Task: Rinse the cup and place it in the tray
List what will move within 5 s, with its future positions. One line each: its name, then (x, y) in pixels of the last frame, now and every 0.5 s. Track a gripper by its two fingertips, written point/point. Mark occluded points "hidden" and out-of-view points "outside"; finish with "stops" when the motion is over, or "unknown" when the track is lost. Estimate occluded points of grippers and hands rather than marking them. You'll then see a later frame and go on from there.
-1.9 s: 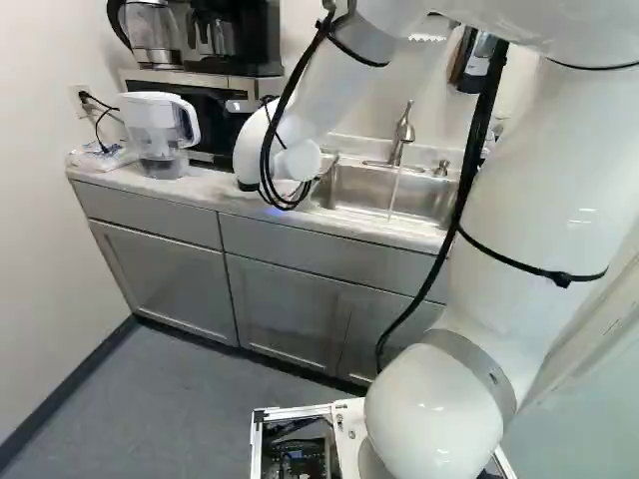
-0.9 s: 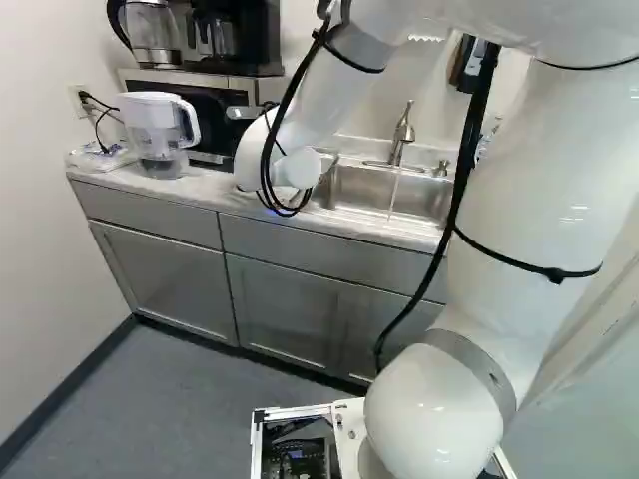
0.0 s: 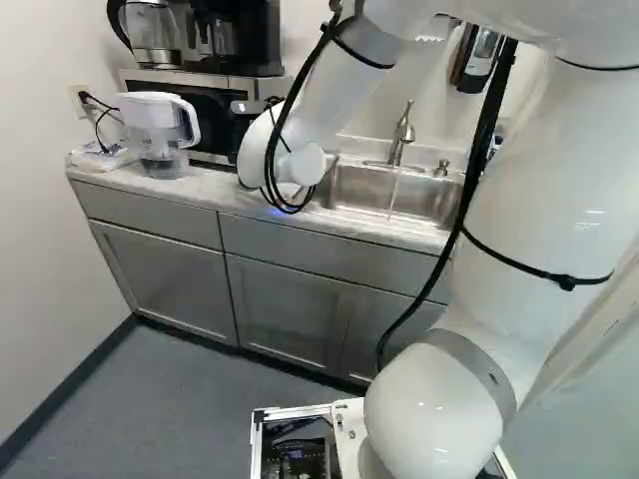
robot gripper: (242, 164)/(265, 168) (255, 152)/(278, 156) (265, 144)/(288, 148) (276, 142)/(299, 146) (289, 141)/(312, 145) (303, 140)/(326, 143) (316, 139)/(339, 143) (331, 142)/(354, 146) (345, 147)/(368, 151) (359, 161)/(382, 165) (372, 174)/(395, 178)

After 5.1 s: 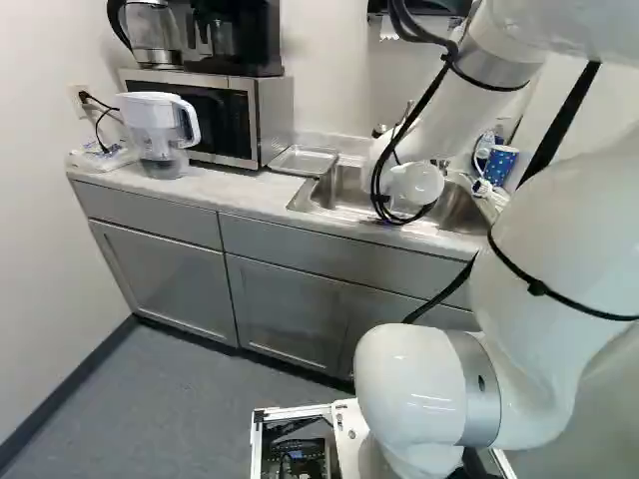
black cup: (384, 185) (385, 191) (392, 191) stops

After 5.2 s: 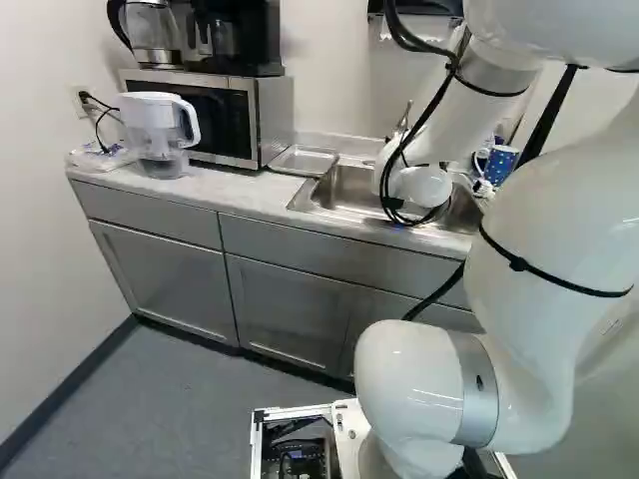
black cup: (395, 192) (395, 192) (395, 192) (395, 192) (394, 191) (383, 189) (372, 182) (363, 173) (354, 164) (351, 156) (352, 150)
robot gripper: (385, 183)/(408, 187) (385, 183)/(408, 187) (385, 183)/(408, 187) (385, 183)/(408, 187) (384, 182)/(407, 186) (373, 180)/(396, 184) (362, 173)/(385, 177) (353, 164)/(375, 168) (344, 155)/(366, 159) (341, 147)/(363, 151) (342, 140)/(364, 144)

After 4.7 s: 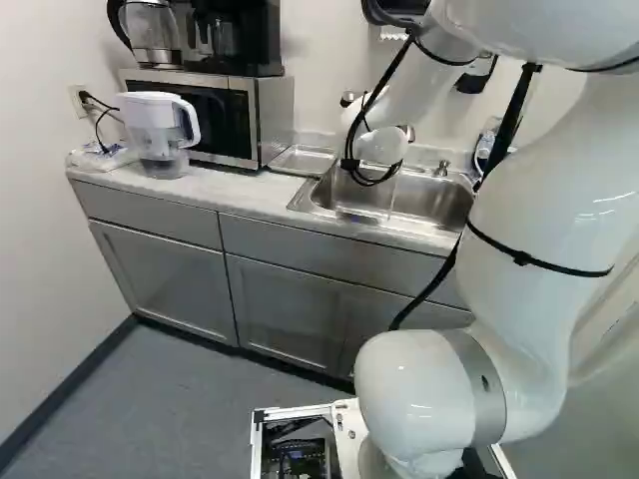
black cup: (351, 154) (352, 147) (353, 141) (354, 136) (352, 134) (349, 133) (346, 131) (344, 127) (342, 123) (343, 119) (344, 116)
robot gripper: (341, 144)/(363, 148) (342, 137)/(364, 141) (343, 130)/(365, 134) (344, 124)/(366, 128) (345, 122)/(365, 130) (346, 119)/(363, 132) (347, 116)/(360, 133) (349, 113)/(357, 133) (352, 111)/(354, 133) (355, 110)/(351, 132) (358, 110)/(348, 130)

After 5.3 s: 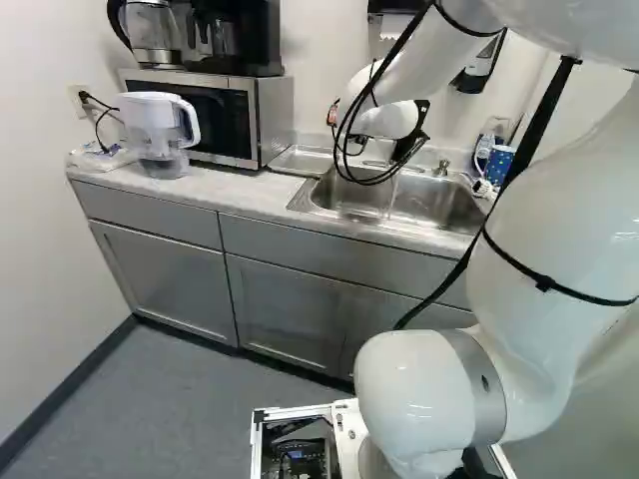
black cup: (345, 114) (345, 114) (345, 114) (345, 115) (344, 118) (343, 122) (344, 126) (345, 130) (348, 133) (351, 134) (354, 135)
robot gripper: (359, 110)/(347, 129) (359, 110)/(347, 129) (359, 110)/(347, 129) (359, 110)/(348, 129) (356, 111)/(351, 131) (353, 111)/(353, 132) (350, 113)/(356, 133) (348, 115)/(360, 133) (346, 118)/(363, 132) (345, 122)/(366, 131) (344, 123)/(366, 129)

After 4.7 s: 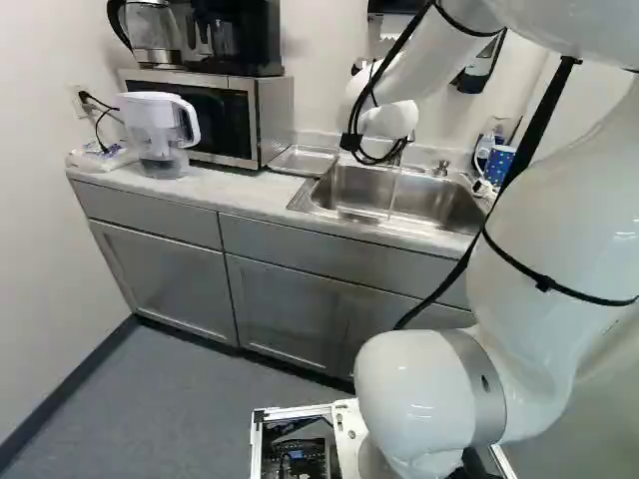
black cup: (352, 135) (354, 136) (343, 133) (328, 130) (318, 130) (315, 135) (314, 143) (314, 148) (314, 153) stops
robot gripper: (344, 123)/(366, 130) (344, 124)/(366, 128) (333, 122)/(355, 126) (318, 120)/(340, 123) (307, 120)/(329, 123) (304, 126)/(326, 129) (303, 134)/(326, 137) (301, 137)/(328, 141) (300, 141)/(329, 145) (299, 139)/(330, 143) (300, 128)/(332, 132)

